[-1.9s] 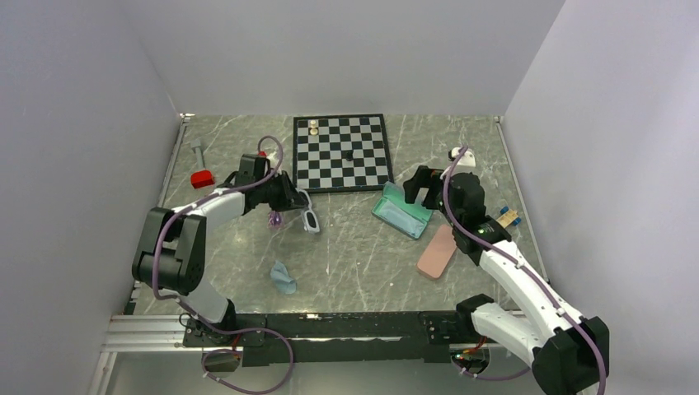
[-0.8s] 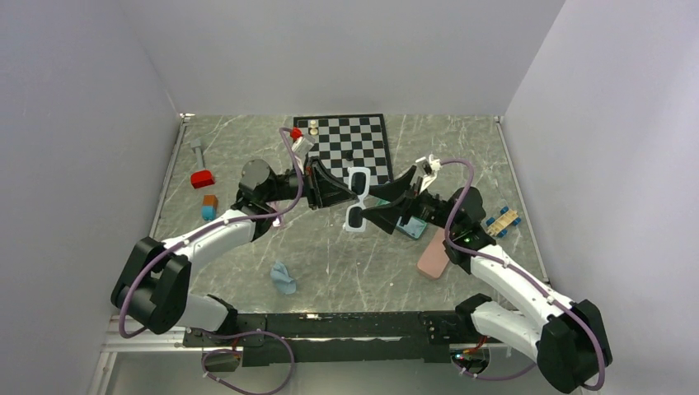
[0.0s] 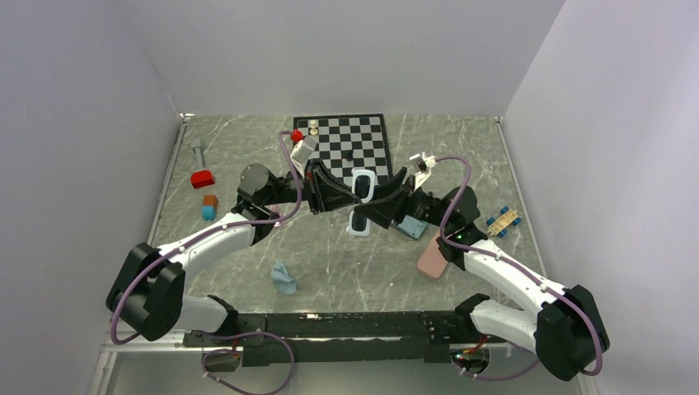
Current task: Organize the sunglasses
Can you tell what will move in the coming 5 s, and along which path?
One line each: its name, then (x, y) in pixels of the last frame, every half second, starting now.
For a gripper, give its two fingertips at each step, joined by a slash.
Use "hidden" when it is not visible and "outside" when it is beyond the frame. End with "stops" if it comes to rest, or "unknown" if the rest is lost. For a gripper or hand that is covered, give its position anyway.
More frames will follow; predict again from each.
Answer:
white sunglasses: (362, 202) (359, 201) (366, 187) (383, 194) (399, 217) stops
robot's left gripper: (361, 197)/(361, 198) (360, 193)/(360, 198) (358, 189)/(360, 209) (334, 186)/(351, 199) (301, 205)/(324, 211) stops
robot's right gripper: (355, 207)/(358, 195) (355, 202)/(357, 196) (364, 188)/(368, 184) (381, 191)/(385, 186) (396, 218)/(399, 213) (400, 221)/(403, 216) (399, 221)/(402, 216) stops

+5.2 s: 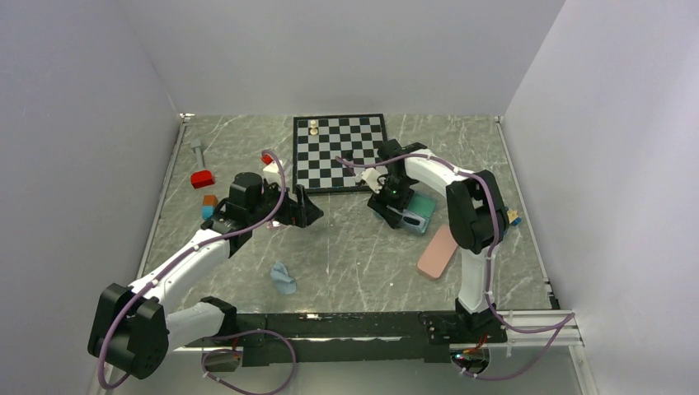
blue glasses case with green lining: (405, 208) (407, 205) (407, 204) (407, 204) (407, 204) (407, 204) (406, 206) (404, 212) (404, 217) (401, 224) (398, 232)
robot's left gripper: (300, 206)/(322, 212) (301, 206)/(323, 212) (303, 206)/(324, 212) (310, 209)/(330, 212) (345, 210)/(364, 215) (363, 211)/(379, 215) (371, 217)/(383, 218) (374, 219)/(382, 219) stops
robot's right gripper: (393, 227)/(400, 213) (394, 225)/(403, 209) (395, 221)/(406, 203) (390, 207)/(404, 189) (415, 180)/(435, 175) (409, 187)/(426, 185) (408, 195)/(423, 193) (395, 199)/(409, 196) (385, 204)/(401, 198) (380, 217)/(397, 211) (378, 223)/(397, 217)

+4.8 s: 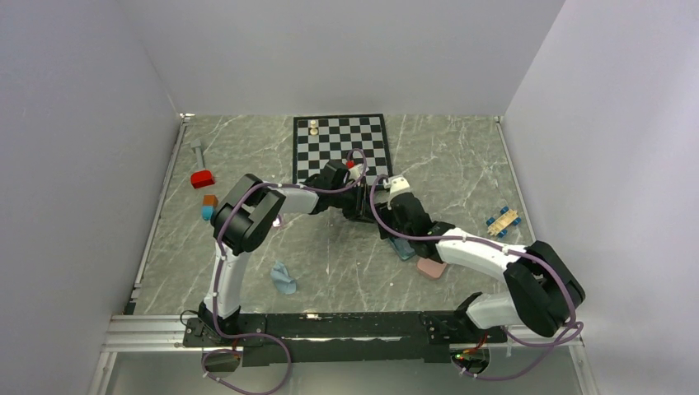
blue glasses case with green lining: (398, 232) (398, 232) (399, 231) (400, 231) (400, 231) (401, 231) (407, 224) (426, 211) (434, 205) stops
robot's left gripper: (375, 222)/(380, 221) (374, 221)/(380, 220) (370, 219)/(378, 218) (338, 211)/(355, 208) (325, 201)/(347, 201) (297, 195)/(323, 195) (291, 196)/(318, 196) (274, 200)/(303, 197) (269, 202)/(297, 195) stops
robot's right gripper: (379, 223)/(397, 217) (374, 220)/(392, 215) (384, 215)/(394, 214) (384, 216)/(393, 216) (383, 207)/(410, 204) (381, 226)/(407, 220) (380, 221)/(402, 218) (427, 189)/(452, 203) (450, 161)/(478, 179) (435, 240)/(462, 258) (424, 250)/(446, 260)

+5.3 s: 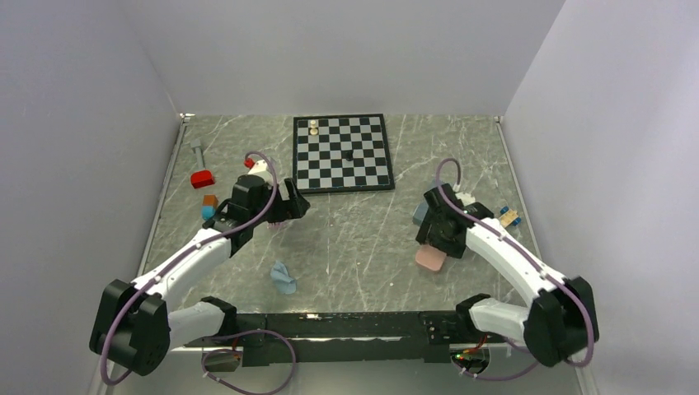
pink glasses case: (436, 244) (406, 228) (371, 216) (344, 206) (349, 203) (352, 205) (347, 216) (341, 222) (341, 224) (342, 226) (342, 234)
robot's left gripper: (282, 207)/(308, 204) (326, 197)/(338, 203) (341, 197)/(344, 209) (345, 201)/(346, 211) (344, 199)/(349, 207) (345, 206)/(345, 207) (342, 204)/(342, 221) (351, 201)/(350, 218) (350, 204)/(349, 225) (348, 211)/(346, 230) (342, 229)/(332, 253)
robot's right gripper: (424, 242)/(448, 252) (371, 209)/(385, 206) (345, 221)/(347, 208) (343, 220)/(341, 207) (342, 216)/(348, 203) (344, 220)/(347, 206) (345, 232)/(344, 216) (338, 238)/(337, 222) (338, 239)/(339, 223) (341, 243)/(340, 225) (352, 258)/(344, 238)

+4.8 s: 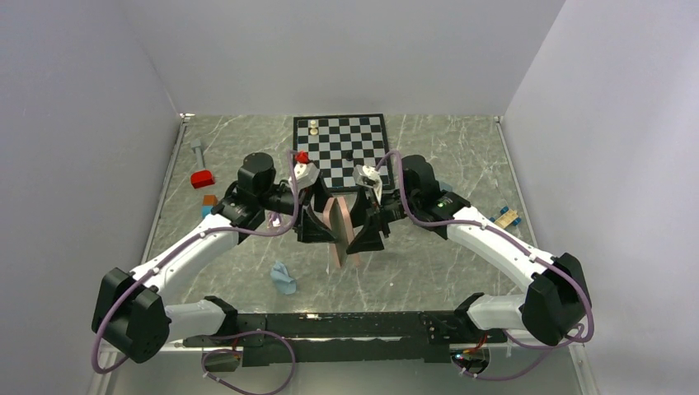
pink glasses case: (343, 232) (341, 237) (340, 235) (346, 221) (351, 209) (354, 205) (355, 203) (351, 208) (349, 214) (349, 219) (356, 200)
robot's left gripper: (346, 218)/(340, 240) (342, 224)/(327, 246) (334, 213)/(320, 239) (318, 196)/(307, 225) (301, 148)/(296, 174) (292, 138)/(291, 180) (279, 102)/(299, 126) (319, 141)/(325, 174) (328, 174)/(331, 205) (334, 195)/(335, 197) (333, 182)/(335, 184)
robot's right gripper: (345, 250)/(340, 230) (356, 255)/(345, 235) (358, 256)/(343, 240) (355, 249)/(355, 232) (353, 229)/(361, 211) (356, 222)/(366, 203) (356, 223)/(366, 203) (355, 223)/(364, 205) (348, 237)/(354, 218) (352, 240)/(357, 220) (362, 210)/(384, 184)

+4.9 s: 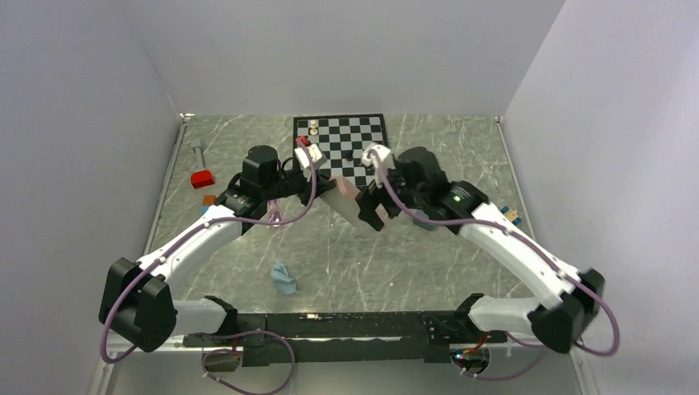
pink glasses case: (354, 203) (372, 172) (372, 178) (382, 211) (378, 209) (380, 214) stops
robot's left gripper: (334, 182)/(335, 185) (345, 159)/(347, 160) (346, 175)/(348, 175) (355, 212)/(357, 211) (345, 214)/(359, 211) (341, 224)/(366, 227) (335, 227)/(362, 236) (335, 215)/(364, 225) (253, 228)/(283, 217) (232, 253)/(255, 232) (236, 248)/(258, 228)
robot's right gripper: (359, 215)/(379, 189) (402, 176)/(438, 167) (431, 175)/(466, 182) (428, 179)/(461, 186) (425, 179)/(458, 186) (424, 180)/(458, 187) (425, 180)/(458, 187) (416, 184)/(450, 188) (329, 233)/(351, 214) (290, 285)/(295, 264) (289, 278)/(289, 278)

